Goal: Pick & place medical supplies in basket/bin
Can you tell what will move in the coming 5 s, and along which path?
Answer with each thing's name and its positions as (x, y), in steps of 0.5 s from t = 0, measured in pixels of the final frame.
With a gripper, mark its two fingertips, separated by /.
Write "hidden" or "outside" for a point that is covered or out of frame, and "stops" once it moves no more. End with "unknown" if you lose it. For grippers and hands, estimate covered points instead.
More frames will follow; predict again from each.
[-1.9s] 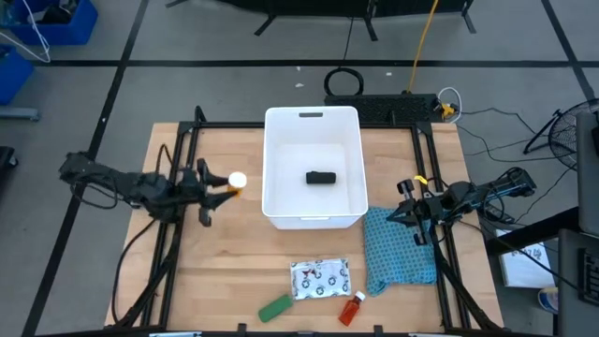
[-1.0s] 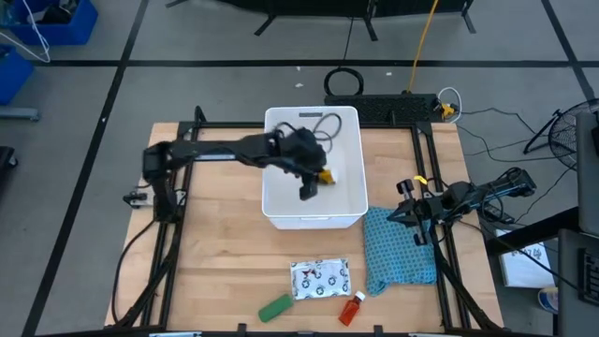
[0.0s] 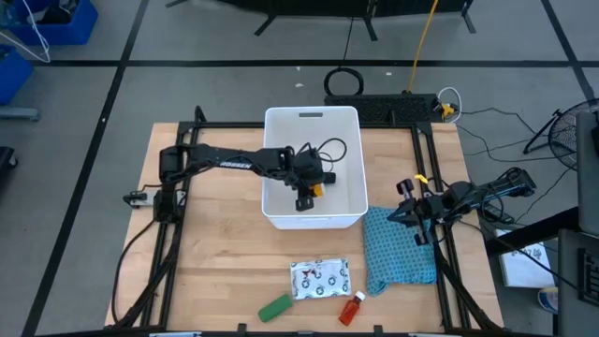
robot's left gripper: (315, 187)/(315, 195) (313, 187)/(314, 195) (318, 177)/(319, 185) (319, 196)/(319, 204) (320, 191)/(319, 207) (304, 171)/(300, 192) (255, 204)/(255, 205) (251, 197)/(251, 197) (249, 192)/(250, 193) stops
robot's right gripper: (389, 218)/(389, 218) (390, 218)/(390, 218) (391, 217)/(391, 217) (391, 217)/(391, 217) (391, 217)/(391, 217) (390, 217)/(390, 217) (388, 206)/(388, 206) (388, 206)/(388, 206) (390, 197)/(390, 197) (359, 219)/(359, 219) (352, 296)/(346, 282)

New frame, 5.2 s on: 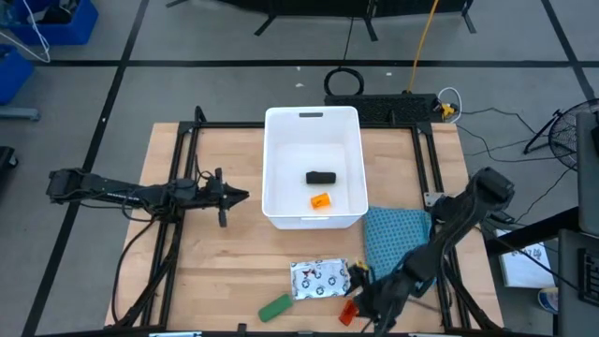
red medicine bottle with white cap: (351, 309) (351, 309) (351, 309) (351, 306) (363, 289) (385, 255) (389, 204) (382, 125) (347, 140) (312, 155) (298, 165)
robot's right gripper: (354, 316)/(344, 297) (351, 325)/(338, 306) (350, 325)/(339, 309) (348, 319)/(341, 307) (351, 311)/(346, 301) (387, 258)/(381, 249) (389, 225)/(386, 215) (372, 131)/(374, 120) (305, 126)/(305, 119) (289, 159)/(287, 152) (291, 170)/(289, 164)

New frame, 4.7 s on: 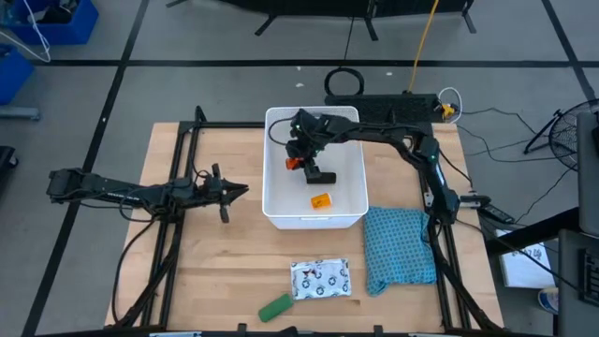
robot's left gripper: (248, 186)/(249, 189) (248, 187)/(249, 189) (249, 188)/(249, 190) (249, 188)/(249, 190) (248, 187)/(249, 189) (248, 186)/(249, 189) (249, 189)/(249, 192) (250, 193)/(250, 195) (254, 214)/(254, 217) (265, 281)/(265, 286) (281, 284)/(283, 307)
robot's right gripper: (291, 166)/(289, 160) (293, 172)/(291, 165) (292, 170)/(290, 157) (314, 140)/(312, 123) (385, 175)/(385, 174) (384, 202)/(384, 202) (396, 216)/(396, 216) (387, 218)/(387, 218) stops

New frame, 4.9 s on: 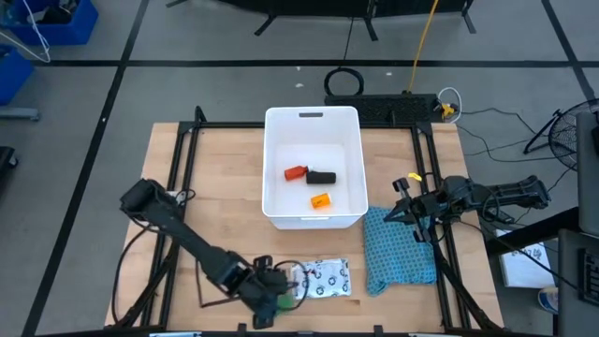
green bandage roll: (275, 308) (275, 308) (275, 308) (274, 307) (264, 288) (241, 242) (227, 194) (226, 148) (295, 147) (310, 172) (308, 190)
robot's left gripper: (280, 287)/(281, 308) (278, 289)/(282, 313) (280, 291)/(287, 314) (280, 289)/(284, 312) (276, 285)/(276, 289) (238, 230)/(239, 239) (232, 184)/(233, 190) (223, 141)/(225, 145) (307, 136)/(308, 140) (324, 174)/(325, 178) (315, 185)/(316, 189)

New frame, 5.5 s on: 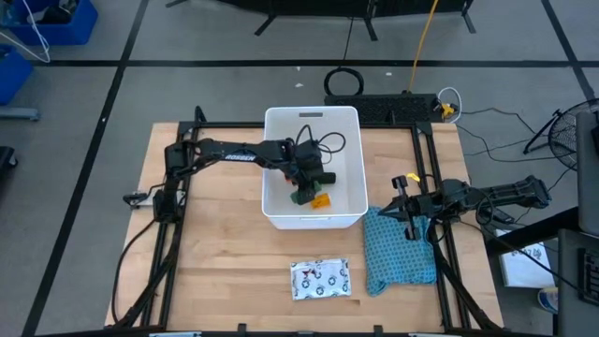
robot's left gripper: (314, 186)/(315, 193) (317, 168)/(318, 186) (265, 165)/(265, 171) (245, 184)/(245, 184) (242, 187)/(242, 187) (241, 181)/(242, 183) (241, 182)/(242, 183) (242, 183)/(242, 185) stops
robot's right gripper: (381, 212)/(381, 212) (380, 212)/(380, 212) (381, 212)/(381, 212) (382, 212)/(382, 212) (381, 212)/(381, 212) (366, 207)/(366, 207) (326, 263)/(322, 250) (320, 279)/(317, 264) (317, 267)/(316, 254) (316, 266)/(316, 262) (327, 272)/(327, 272)

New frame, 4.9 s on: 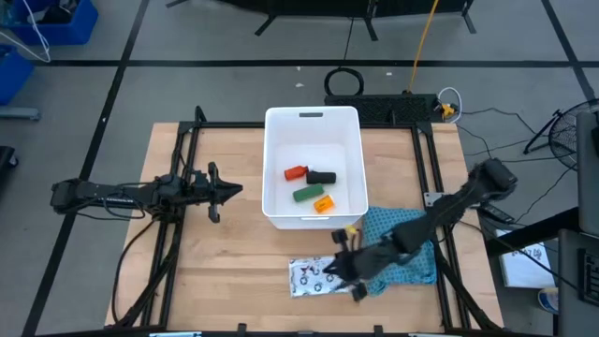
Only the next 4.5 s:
white patterned pouch: (319, 276) (319, 276) (319, 276) (319, 276) (319, 275) (318, 271) (333, 265) (363, 253) (379, 236) (385, 217)
robot's right gripper: (322, 270)/(322, 270) (324, 270)/(324, 269) (314, 275)/(313, 263) (312, 268)/(312, 257) (318, 264)/(318, 256) (317, 260)/(317, 260) (337, 274)/(337, 274) (373, 249)/(373, 249) (390, 226)/(390, 226) (403, 213)/(403, 213)

